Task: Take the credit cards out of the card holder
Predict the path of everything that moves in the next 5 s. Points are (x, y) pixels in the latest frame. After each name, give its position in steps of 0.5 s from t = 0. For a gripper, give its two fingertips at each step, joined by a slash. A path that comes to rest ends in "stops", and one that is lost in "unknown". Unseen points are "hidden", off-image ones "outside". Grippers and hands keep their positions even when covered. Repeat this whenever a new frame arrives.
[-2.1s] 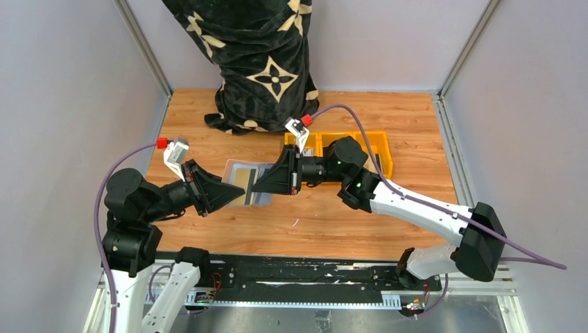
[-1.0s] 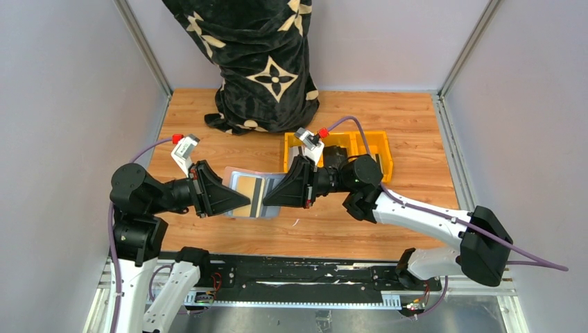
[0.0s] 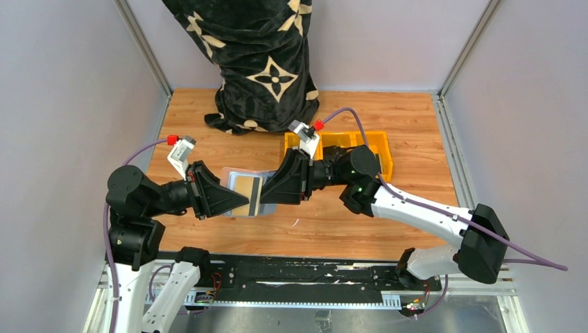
gold credit card with black stripe: (247, 196) (244, 198) (248, 198) (252, 198) (254, 198) (254, 198) (257, 198) (269, 193) (289, 182) (338, 153) (369, 162)
robot's right gripper: (259, 199)/(256, 195) (253, 195)/(253, 195) (261, 197)/(261, 197) (263, 198)/(263, 198) (262, 200)/(260, 196) (261, 196)/(261, 196) (267, 199)/(267, 199) (262, 200)/(261, 198) (290, 183)/(290, 183) (342, 151)/(342, 151) (374, 147)/(374, 147)

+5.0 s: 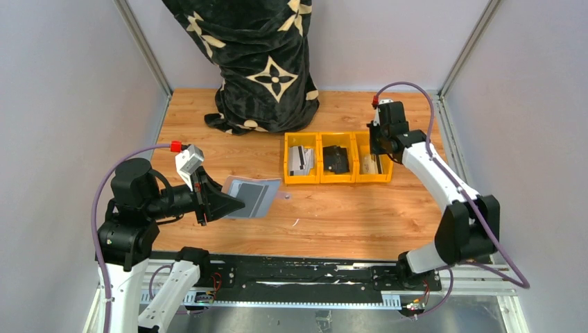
card holder: (251, 197) (251, 198) (251, 198) (252, 199) (254, 201) (254, 201) (250, 197) (254, 199) (256, 212) stops
robot's left gripper: (244, 200)/(245, 202) (244, 200)/(245, 203) (244, 200)/(245, 203) (245, 201)/(246, 204) (246, 204)/(246, 207) (246, 203)/(246, 205) (237, 192)/(243, 202) (248, 197)/(254, 211) (244, 194)/(249, 208) (216, 167)/(235, 187) (204, 166)/(228, 175)
robot's right gripper: (374, 147)/(374, 147) (368, 150)/(368, 150) (366, 155)/(367, 155) (360, 141)/(370, 141) (284, 185)/(281, 168) (272, 207)/(267, 194) (256, 190)/(256, 189) (255, 192)/(255, 192) (261, 212)/(262, 212) (267, 206)/(281, 200) (359, 145)/(384, 148)

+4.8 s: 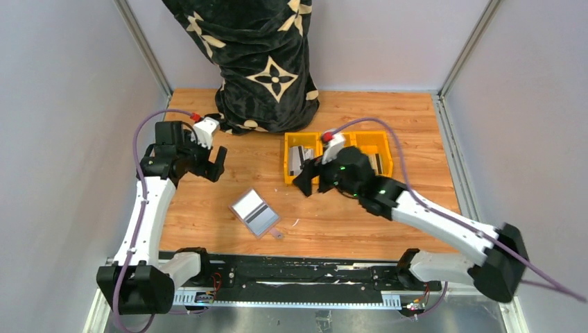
robot's right gripper: (294, 179)/(314, 170) (404, 164)/(430, 176) (422, 173)/(445, 189) (411, 175)/(435, 188) (395, 173)/(420, 178) (395, 166)/(421, 171) stops

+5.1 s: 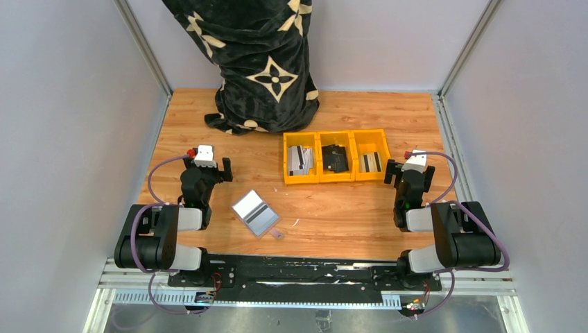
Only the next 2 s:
robot's right gripper: (395, 166)/(421, 171) (395, 166)/(421, 171) (395, 166)/(421, 171) (395, 166)/(421, 171) (381, 171)/(407, 168)

